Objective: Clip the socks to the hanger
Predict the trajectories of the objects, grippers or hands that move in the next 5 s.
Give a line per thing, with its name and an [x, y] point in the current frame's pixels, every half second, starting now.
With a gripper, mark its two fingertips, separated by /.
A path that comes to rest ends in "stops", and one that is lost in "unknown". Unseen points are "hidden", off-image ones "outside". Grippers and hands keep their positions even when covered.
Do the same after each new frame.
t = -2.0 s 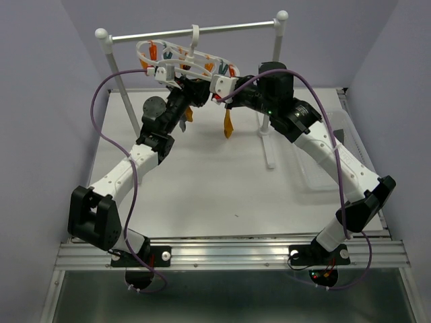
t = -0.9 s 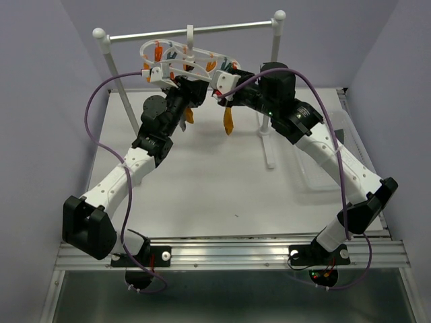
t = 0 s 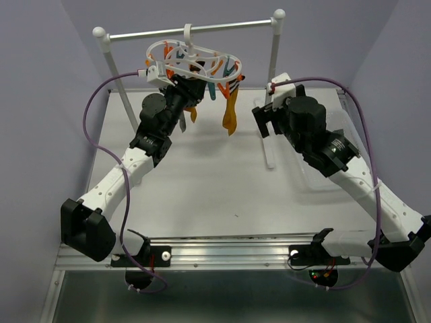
grey sock: [331, 149] [331, 149] [331, 149] [331, 149] [323, 146] [324, 135] [335, 133] [337, 149] [329, 145] [325, 143] [325, 142]
mustard sock with striped cuff: [231, 108] [229, 110] [228, 110] [226, 110] [227, 110] [227, 110] [226, 111] [223, 118] [226, 112] [227, 109] [227, 107]
robot's left gripper: [199, 79]/[204, 78] [197, 80]/[202, 78] [195, 80]/[200, 78] [192, 80]/[198, 78] [192, 80]/[198, 78] [192, 80]/[197, 78] [189, 81]/[195, 78] [188, 80]/[193, 78] [191, 80]/[196, 78] [191, 81]/[196, 78] [194, 80]/[199, 78]
robot's right gripper: [261, 114]/[288, 101] [314, 125]/[340, 132] [321, 142]/[341, 151] [321, 149]/[326, 152] [327, 135]/[327, 135] [326, 123]/[326, 123] [349, 113]/[349, 113] [350, 128]/[350, 128] [332, 129]/[334, 130] [317, 126]/[337, 118] [324, 157]/[331, 138]

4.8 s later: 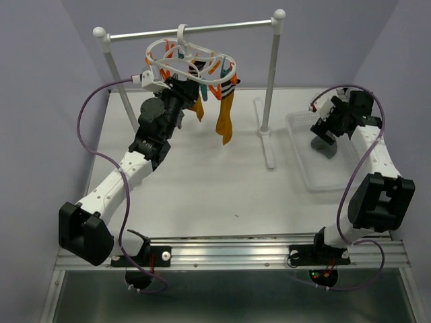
grey sock: [325, 143] [325, 141] [325, 140] [321, 139] [317, 139] [316, 139] [316, 139] [313, 135] [297, 125] [260, 111] [238, 116]
white oval clip hanger: [191, 64] [183, 62] stops
mustard sock with striped cuff: [226, 112] [228, 100] [217, 94] [218, 95] [221, 96] [222, 96] [221, 95] [220, 96] [221, 97] [225, 98] [224, 99]
second mustard sock with striped cuff: [196, 94] [185, 87] hidden hidden hidden hidden hidden hidden hidden hidden hidden
second grey sock: [177, 107] [179, 106] [181, 111] stops
robot's left gripper: [192, 80]/[197, 78] [199, 81]/[204, 79] [203, 80]/[208, 78] [203, 80]/[208, 78] [203, 80]/[208, 78] [203, 79]/[209, 77] [203, 79]/[209, 77] [204, 80]/[209, 78] stops
robot's right gripper: [321, 135]/[335, 116] [327, 171]/[332, 153] [329, 173]/[334, 158] [323, 166]/[329, 151] [324, 157]/[329, 143] [319, 154]/[324, 143] [318, 147]/[318, 147] [319, 136]/[319, 136] [313, 114]/[313, 114] [268, 102]/[268, 102] [238, 102]/[238, 102]

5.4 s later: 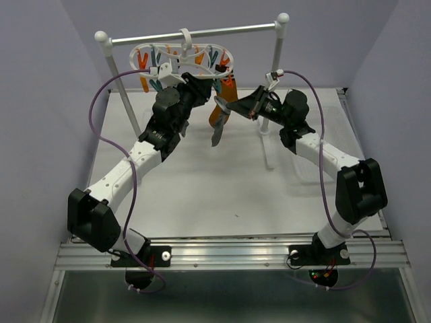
grey sock: [220, 120] [221, 118] [220, 119] [217, 120] [210, 123] [214, 122] [211, 123] [208, 123] [207, 123] [204, 120] [200, 117]
robot's left gripper: [206, 81]/[211, 80] [206, 81]/[211, 79] [206, 81]/[211, 79] [205, 81]/[210, 79] [204, 81]/[209, 79] [203, 81]/[208, 79] [203, 81]/[208, 79] [203, 81]/[208, 79] [201, 82]/[209, 79] [197, 87]/[215, 79] [189, 91]/[208, 84]
robot's right gripper: [227, 104]/[227, 104] [221, 101]/[221, 101] [220, 99]/[220, 99] [218, 102]/[218, 102] [213, 103]/[213, 103] [215, 102]/[215, 102] [212, 105]/[212, 105] [208, 103]/[208, 103] [207, 103]/[207, 103] [207, 103]/[207, 103] [207, 102]/[208, 108]

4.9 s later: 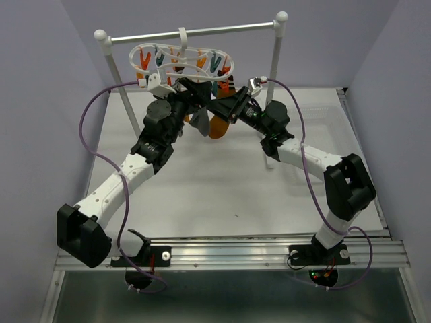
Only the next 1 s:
mustard sock with striped cuff: [222, 110] [223, 101] [226, 106]
second mustard sock with striped cuff: [182, 96] [172, 95] [180, 98]
robot's left gripper: [191, 90]/[210, 82] [185, 101]/[204, 96] [141, 129]/[163, 118]
robot's right gripper: [207, 101]/[207, 106] [212, 110]/[218, 113] [288, 100]/[306, 109]

